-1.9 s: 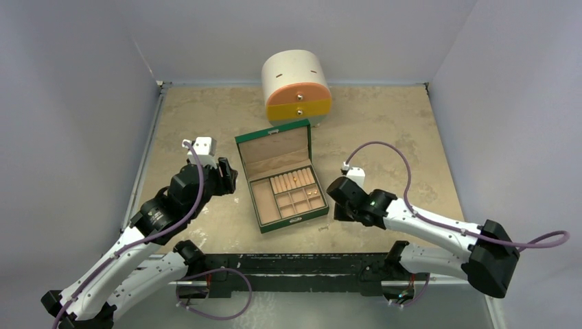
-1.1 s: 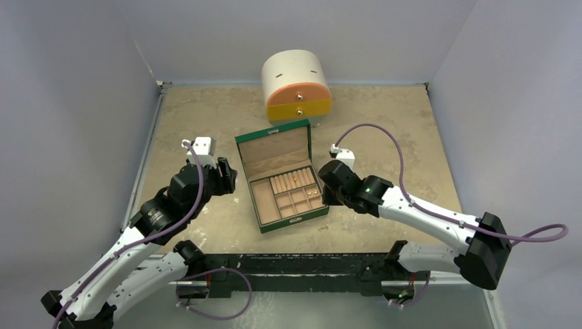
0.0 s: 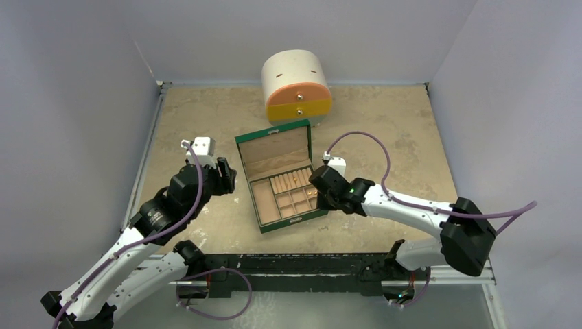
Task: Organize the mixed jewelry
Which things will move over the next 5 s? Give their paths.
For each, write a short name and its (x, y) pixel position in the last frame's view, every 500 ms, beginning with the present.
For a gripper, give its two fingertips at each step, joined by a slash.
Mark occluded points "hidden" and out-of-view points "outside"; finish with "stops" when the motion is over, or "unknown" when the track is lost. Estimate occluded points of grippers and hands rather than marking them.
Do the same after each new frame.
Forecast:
robot's right gripper: (318, 202)/(321, 202) (328, 201)/(332, 201) (333, 220)/(337, 221) (325, 225)/(332, 227) (324, 226)/(331, 229) (321, 224)/(326, 228) (324, 226)/(324, 227) (328, 225)/(328, 225) (331, 208)/(331, 208) (321, 196)/(321, 196) (317, 199)/(317, 199)

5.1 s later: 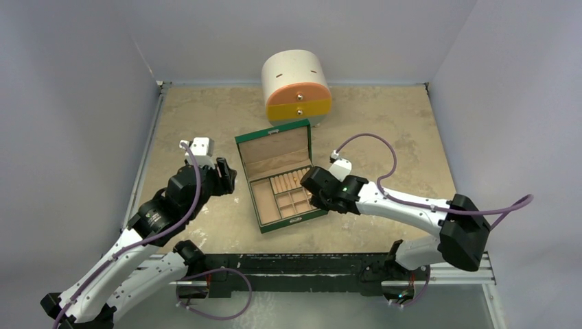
robot's right gripper: (316, 199)/(316, 199) (316, 201)/(317, 201) (322, 193)/(327, 195) (356, 191)/(361, 194) (364, 196)/(369, 198) (367, 196)/(371, 198) (369, 196)/(373, 198) (371, 197)/(371, 197) (372, 195)/(372, 195) (365, 180)/(365, 180) (333, 171)/(333, 171)

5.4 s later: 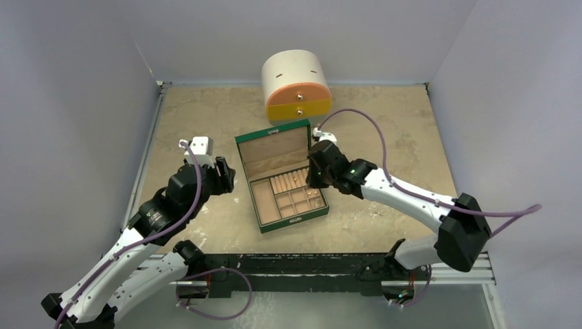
tiny silver earring: (376, 214) (376, 214) (376, 214) (376, 214) (376, 214) (376, 214) (376, 214) (376, 214) (376, 214) (374, 210) (360, 201)
robot's right gripper: (307, 180)/(307, 180) (295, 193)/(295, 193) (293, 193)/(295, 193) (314, 179)/(318, 179) (360, 188)/(365, 191) (379, 206)/(383, 209) (384, 210)/(388, 214) (383, 209)/(385, 212) (383, 213)/(384, 214) (382, 212)/(382, 212) (373, 196)/(373, 196)

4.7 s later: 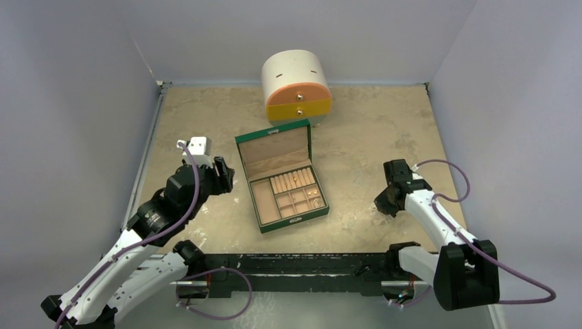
tiny silver earring: (374, 209) (351, 196) (329, 183) hidden hidden hidden hidden (297, 196) stops
robot's left gripper: (216, 169)/(233, 170) (216, 169)/(233, 170) (216, 169)/(232, 169) (215, 169)/(232, 169) (215, 169)/(232, 169) (215, 169)/(232, 169) (215, 169)/(232, 169) (214, 156)/(232, 155) (226, 126)/(243, 124) (210, 114)/(223, 107) (231, 130)/(238, 121)
robot's right gripper: (380, 208)/(380, 208) (367, 189)/(367, 189) (333, 179)/(333, 179) (303, 185)/(303, 185) (299, 192)/(299, 192) (301, 193)/(301, 193) (300, 193)/(303, 192) (316, 181)/(319, 180) (336, 181)/(339, 181) (338, 186)/(342, 185) (336, 187)/(340, 187)

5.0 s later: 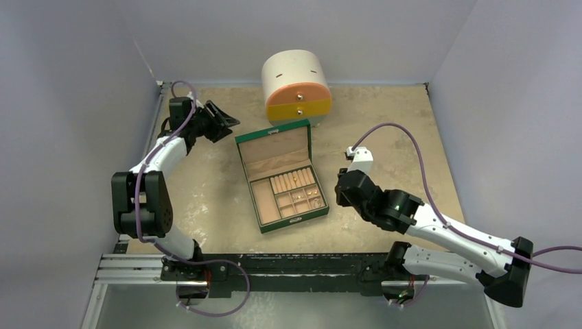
green jewelry box: (282, 177) (283, 178) (285, 185) (288, 195) stops
robot's left gripper: (232, 130)/(238, 122) (246, 141)/(251, 133) (250, 156)/(257, 150) (251, 173)/(259, 169) (266, 178)/(267, 178) (287, 202)/(288, 203) (291, 209)/(292, 210) (291, 209)/(292, 209) (289, 208)/(290, 208) (269, 178)/(282, 179) (237, 182)/(261, 178)
robot's right gripper: (336, 187)/(339, 187) (334, 190)/(337, 189) (332, 192)/(336, 192) (331, 185)/(335, 185) (324, 184)/(324, 184) (305, 195)/(305, 195) (300, 200)/(300, 200) (303, 207)/(303, 207) (303, 205)/(303, 205) (314, 185)/(322, 183) (320, 179)/(346, 176)

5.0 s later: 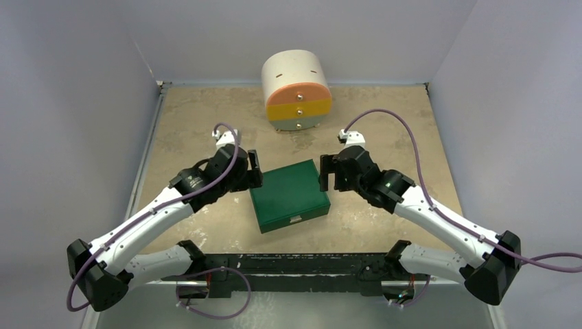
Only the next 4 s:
green jewelry box: (288, 195) (288, 195) (291, 195) (301, 192) (308, 189) stops
robot's left gripper: (238, 180)/(262, 176) (242, 198)/(264, 191) (252, 197)/(270, 188) (264, 189)/(280, 181) (273, 176)/(289, 168) (260, 165)/(278, 159) (225, 140)/(251, 134) (199, 141)/(227, 134) (196, 161)/(223, 155)
robot's right gripper: (320, 179)/(346, 175) (323, 185)/(349, 182) (324, 188)/(350, 186) (325, 190)/(351, 190) (329, 190)/(353, 194) (327, 189)/(351, 194) (354, 164)/(380, 171) (379, 155)/(406, 163) (385, 160)/(412, 168)

